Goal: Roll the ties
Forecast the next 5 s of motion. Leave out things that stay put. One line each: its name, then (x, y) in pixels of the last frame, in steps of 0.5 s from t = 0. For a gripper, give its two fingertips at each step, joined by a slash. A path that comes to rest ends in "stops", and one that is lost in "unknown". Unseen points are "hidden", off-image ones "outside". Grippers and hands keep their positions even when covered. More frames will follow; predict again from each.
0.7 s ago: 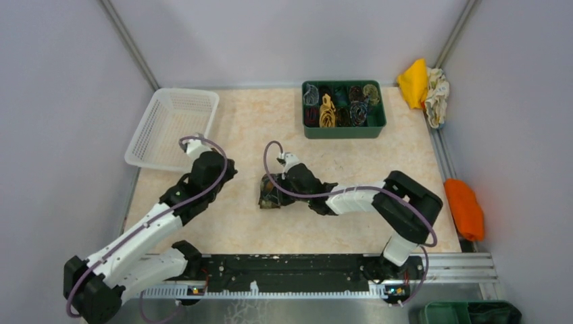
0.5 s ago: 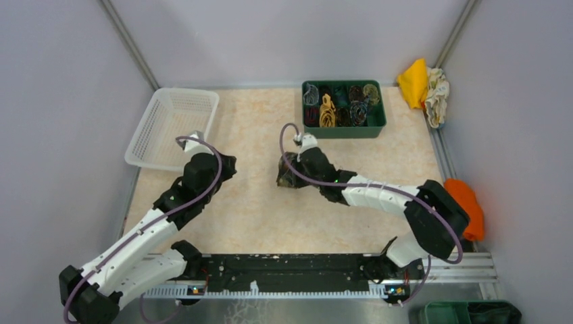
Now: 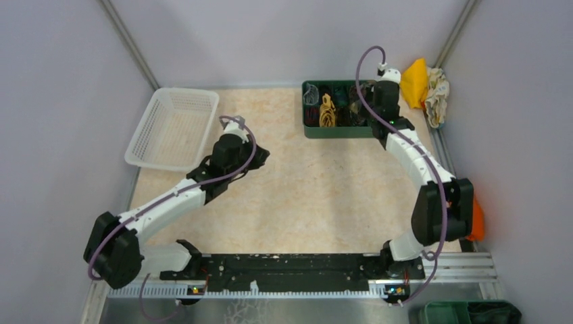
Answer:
dark patterned rolled tie: (360, 106) (361, 107) (362, 108) (362, 117) (356, 126) (353, 130) (352, 132) (352, 133) (347, 135) stops
green compartment bin of ties: (344, 109) (344, 109) (342, 110) (333, 117) (324, 123) (322, 125) (321, 126) (321, 127) (315, 130) (312, 132) (311, 132)
robot's left gripper: (268, 152)/(268, 152) (307, 120)/(307, 120) (314, 114)/(314, 114) (296, 132)/(296, 132) (293, 133)/(293, 133) (291, 135)/(291, 135) (290, 137)/(290, 137) (289, 138)/(289, 138) (282, 142)/(282, 142) (279, 130)/(279, 130) (264, 139)/(264, 139)
robot's right gripper: (360, 104)/(362, 104) (366, 107)/(367, 107) (367, 103)/(368, 104) (368, 106)/(370, 107) (355, 130)/(357, 130) (354, 137)/(356, 137) (352, 143)/(354, 143) (342, 137)/(360, 133) (347, 127)/(369, 126) (345, 126)/(368, 128) (347, 129)/(370, 132)

